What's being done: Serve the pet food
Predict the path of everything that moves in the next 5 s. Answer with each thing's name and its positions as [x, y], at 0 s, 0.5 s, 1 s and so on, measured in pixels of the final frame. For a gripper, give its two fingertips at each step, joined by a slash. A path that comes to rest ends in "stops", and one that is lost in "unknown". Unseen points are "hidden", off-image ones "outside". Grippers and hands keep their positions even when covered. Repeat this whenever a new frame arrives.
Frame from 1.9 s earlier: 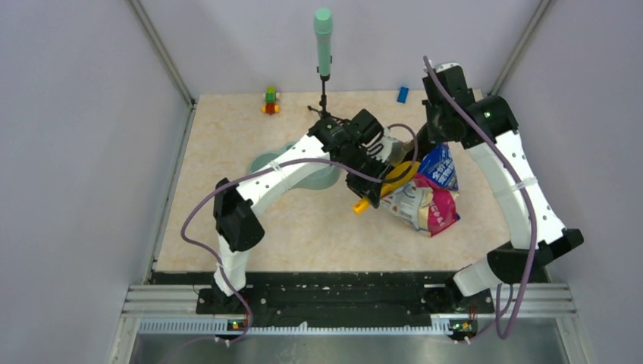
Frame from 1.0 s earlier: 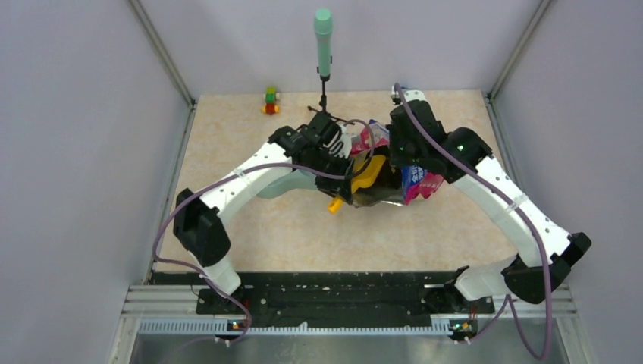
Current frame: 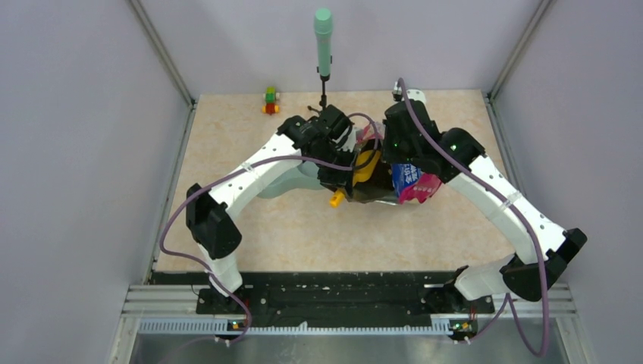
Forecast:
yellow scoop: [361, 173] [367, 179] [367, 179] [367, 180] [369, 181] [372, 181] [369, 180] [363, 181] [360, 183] [364, 180] [370, 178]
robot's left gripper: [344, 194]/[350, 195] [341, 190]/[352, 192] [347, 183]/[356, 186] [352, 187]/[362, 187] [353, 195]/[366, 195] [353, 200]/[368, 201] [352, 203]/[360, 204] [342, 200]/[348, 202] [331, 200]/[337, 204] [346, 189]/[353, 192] [351, 191]/[358, 192]

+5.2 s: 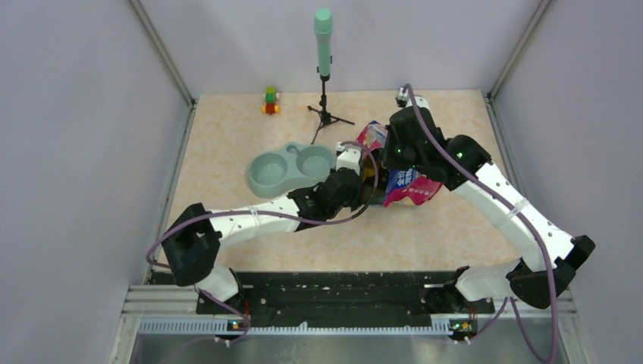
yellow scoop: [371, 176] [382, 172] [385, 177] [384, 181] [378, 184] [369, 186] [360, 190] [348, 193] [321, 186] [287, 176] [269, 173]
robot's left gripper: [354, 185]/[361, 186] [367, 176]/[374, 178] [369, 182]/[375, 185] [372, 188]/[377, 192] [357, 200]/[363, 205] [342, 203]/[348, 208] [331, 209]/[336, 214] [321, 212]/[326, 218] [294, 209]/[301, 214] [268, 202]/[275, 205] [256, 197]/[264, 198]
robot's right gripper: [381, 157]/[381, 157] [390, 155]/[390, 155] [396, 157]/[396, 157] [397, 157]/[397, 157] [396, 157]/[396, 157] stops

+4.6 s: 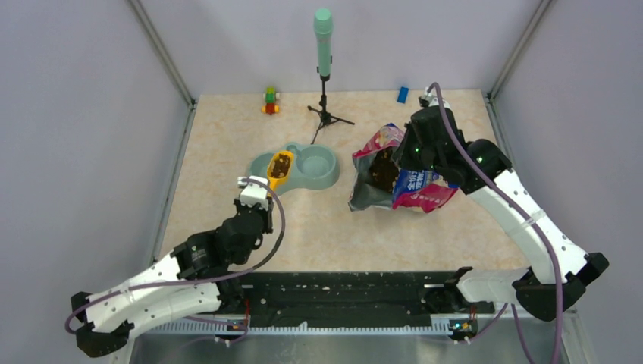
yellow scoop: [278, 173] [266, 173] [269, 171] hidden hidden [267, 175] [270, 174] [269, 172] [274, 174] [291, 176] [312, 180]
robot's left gripper: [264, 200]/[272, 202] [256, 196]/[264, 196] [262, 194]/[270, 193] [262, 190]/[270, 189] [264, 185]/[271, 184] [262, 182]/[269, 181] [268, 179]/[276, 177] [263, 172]/[271, 170] [262, 178]/[270, 177] [275, 177]/[282, 177] [276, 189]/[281, 195]

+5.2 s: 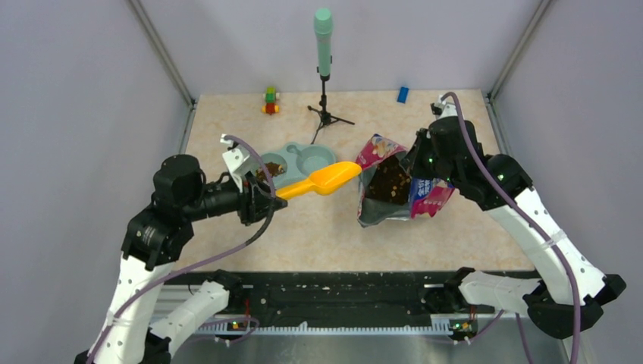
yellow scoop: [321, 181] [349, 190] [372, 189] [376, 181] stops
robot's left gripper: [284, 194]/[288, 200] [314, 213]/[317, 220] [333, 194]/[338, 199] [354, 188]/[361, 190] [352, 189]/[359, 191] [356, 194]/[364, 196] [360, 189]/[368, 191] [365, 186]/[372, 188] [371, 185]/[377, 188] [367, 186]/[372, 190] [356, 193]/[361, 198]
robot's right gripper: [402, 161]/[402, 161] [402, 160]/[402, 160] [403, 159]/[403, 159] [401, 157]/[401, 157] [385, 152]/[385, 152] [381, 153]/[381, 153] [385, 155]/[385, 155] [389, 158]/[389, 158] [391, 158]/[391, 158] [393, 158]/[393, 158] [400, 155]/[400, 155]

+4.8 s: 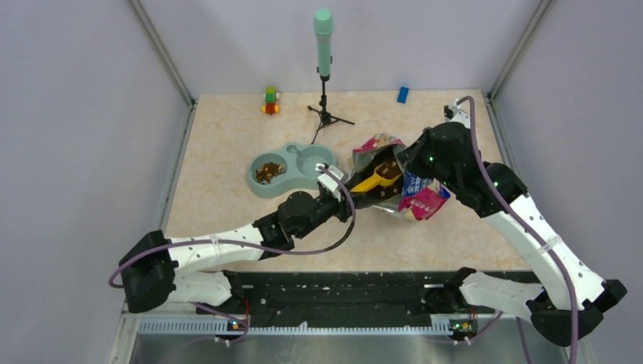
yellow scoop: [378, 178] [368, 181] [362, 191] [364, 192] [366, 193] [366, 192] [366, 190] [365, 184] [361, 187] [359, 192] [354, 186]
robot's left gripper: [359, 188]/[365, 193] [347, 198]/[352, 203] [336, 202]/[342, 207] [339, 200]/[346, 205] [343, 200]/[349, 205] [345, 203]/[352, 208] [342, 200]/[348, 206] [339, 196]/[345, 202] [333, 197]/[338, 204] [330, 205]/[335, 212] [324, 201]/[330, 208]

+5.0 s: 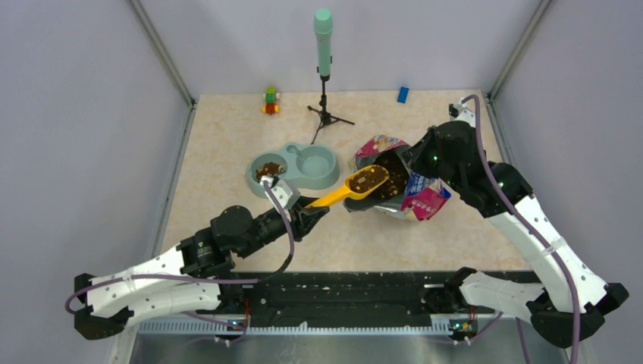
yellow scoop: [354, 186] [327, 176] [309, 176] [296, 175] [296, 174] [303, 175] [307, 172] [311, 169] [315, 167] stops
robot's left gripper: [323, 201]/[329, 207] [300, 195]/[306, 201] [287, 199]/[293, 203] [280, 198]/[288, 200] [282, 193]/[289, 195] [290, 193]/[297, 194] [295, 185]/[303, 186] [299, 173]/[306, 174] stops

